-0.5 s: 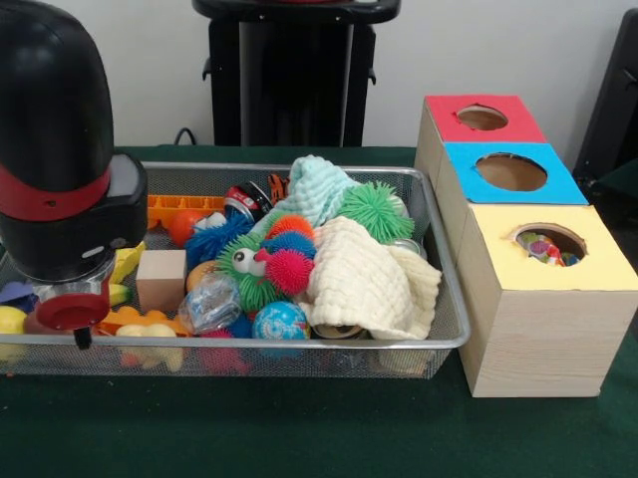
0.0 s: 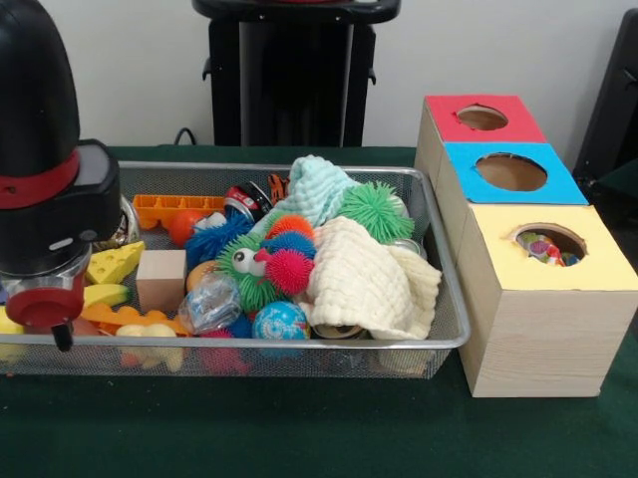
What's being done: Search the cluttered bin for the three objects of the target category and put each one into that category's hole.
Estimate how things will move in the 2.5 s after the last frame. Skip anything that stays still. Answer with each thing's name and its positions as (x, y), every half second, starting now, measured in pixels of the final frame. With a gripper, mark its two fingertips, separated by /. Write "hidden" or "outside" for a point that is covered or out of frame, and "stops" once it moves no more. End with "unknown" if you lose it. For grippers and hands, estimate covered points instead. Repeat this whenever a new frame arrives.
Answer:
gripper: (60, 335)/(60, 335) (90, 301)/(90, 301) (184, 264)/(184, 264) (264, 263)/(264, 263) (231, 307)/(231, 307) (207, 304)/(207, 304)

